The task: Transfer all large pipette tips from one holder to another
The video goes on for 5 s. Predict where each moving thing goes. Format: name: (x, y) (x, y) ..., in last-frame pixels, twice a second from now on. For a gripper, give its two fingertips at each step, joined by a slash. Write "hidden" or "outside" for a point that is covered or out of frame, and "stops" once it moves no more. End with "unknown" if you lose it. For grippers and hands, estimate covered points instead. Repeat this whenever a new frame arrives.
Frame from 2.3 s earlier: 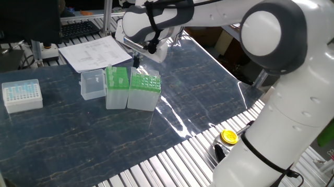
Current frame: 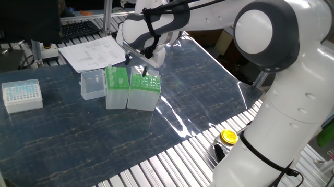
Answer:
large clear pipette tip: (132, 84) (132, 84) (132, 84) (132, 84) (132, 84) (132, 84) (132, 85) (132, 85) (132, 84) (132, 81) (133, 75)
gripper: (134, 70)/(134, 70) (143, 76)/(127, 66) (141, 80)/(127, 68) (140, 81)/(126, 69) (141, 81)/(127, 69) (141, 81)/(127, 69) (141, 81)/(127, 69) (141, 81)/(127, 69) (134, 75)/(133, 74) (134, 70)/(133, 69) (136, 64)/(135, 63)

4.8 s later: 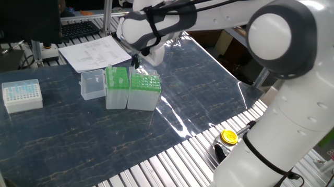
large clear pipette tip: (133, 77) (134, 71) (134, 62) (136, 59) (136, 56) (134, 54) (131, 52) (129, 51) stops
gripper: (135, 68)/(134, 67) (136, 60)/(134, 59) (136, 54)/(135, 53) (138, 52)/(137, 51) (139, 47)/(138, 46) (138, 45)/(137, 44) (134, 43)/(133, 42) (131, 42)/(130, 41) (130, 41)/(128, 40) (129, 41)/(128, 40) (129, 44)/(128, 43)

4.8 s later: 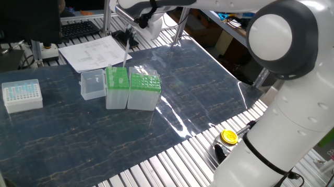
large clear pipette tip: (126, 51) (127, 55) (127, 58) (127, 61) (126, 62) (126, 66) (125, 79) (124, 82) stops
gripper: (129, 43)/(128, 42) (129, 45)/(128, 44) (129, 47)/(128, 46) (129, 52)/(128, 52) (128, 53)/(126, 52) (127, 54)/(126, 53) (127, 54)/(126, 53) (127, 54)/(126, 53) (136, 60)/(120, 49) (141, 65)/(126, 55) (142, 70)/(127, 59)

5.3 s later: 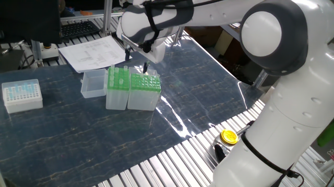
gripper: (143, 72)/(128, 61) (145, 75)/(130, 64) (146, 76)/(131, 65) (150, 80)/(134, 70) (150, 82)/(135, 71) (150, 82)/(135, 71) (150, 82)/(135, 71) (150, 82)/(135, 71) (142, 76)/(142, 75) (141, 74)/(141, 74) (140, 71)/(140, 71)

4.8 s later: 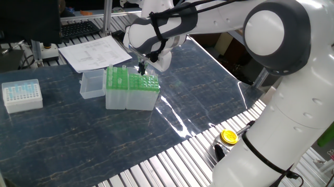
large clear pipette tip: (139, 84) (139, 80) (139, 76) (140, 70) (141, 66) (142, 62) (141, 59) (133, 62) (127, 65) (127, 66) (128, 71)
gripper: (141, 74)/(141, 74) (140, 68)/(140, 67) (141, 67)/(141, 67) (143, 62)/(142, 61) (145, 55)/(144, 54) (146, 53)/(145, 53) (147, 47)/(147, 47) (146, 46)/(146, 45) stops

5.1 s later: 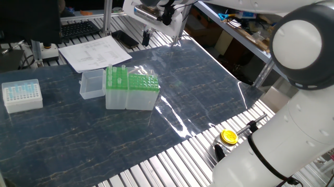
gripper: (145, 46)/(145, 46) (146, 48)/(146, 48) (147, 50)/(147, 50) (146, 53)/(146, 53) (147, 57)/(147, 57) (147, 60)/(147, 60) (146, 63)/(146, 63) (145, 67)/(145, 67) stops

